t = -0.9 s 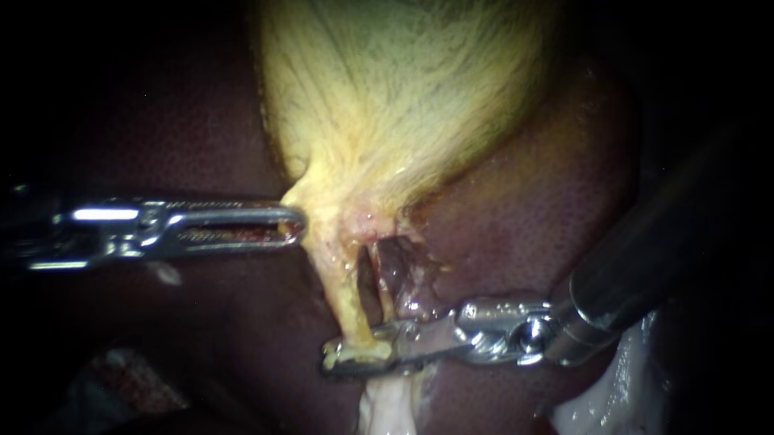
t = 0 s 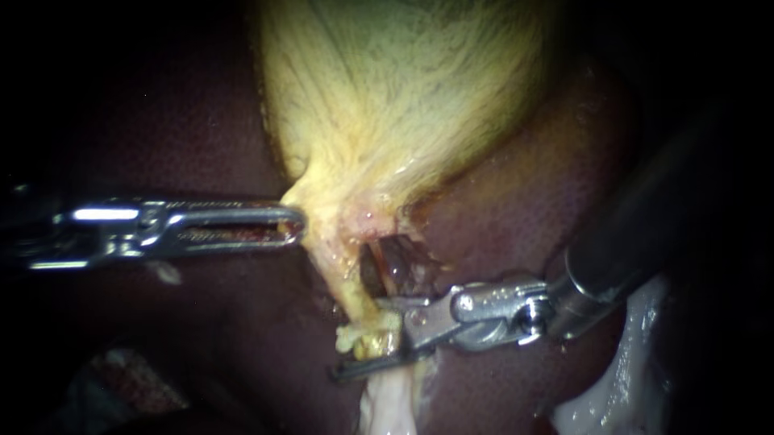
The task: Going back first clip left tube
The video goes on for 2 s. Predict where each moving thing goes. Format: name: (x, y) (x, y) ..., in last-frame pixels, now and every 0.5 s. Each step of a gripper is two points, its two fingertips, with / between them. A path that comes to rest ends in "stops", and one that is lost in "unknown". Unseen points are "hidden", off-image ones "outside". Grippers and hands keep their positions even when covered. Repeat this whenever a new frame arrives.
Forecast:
thick yellowish tube (cystic duct): (347, 291) (347, 291) (348, 291) (355, 290) (363, 291)
left gripper: (305, 219)/(302, 232) (305, 219)/(303, 232) (306, 218)/(304, 231) (315, 218)/(313, 231) (328, 220)/(325, 232)
right gripper: (352, 311)/(333, 375) (368, 300)/(359, 369) (408, 281)/(408, 354) (463, 256)/(464, 333) (475, 248)/(475, 325)

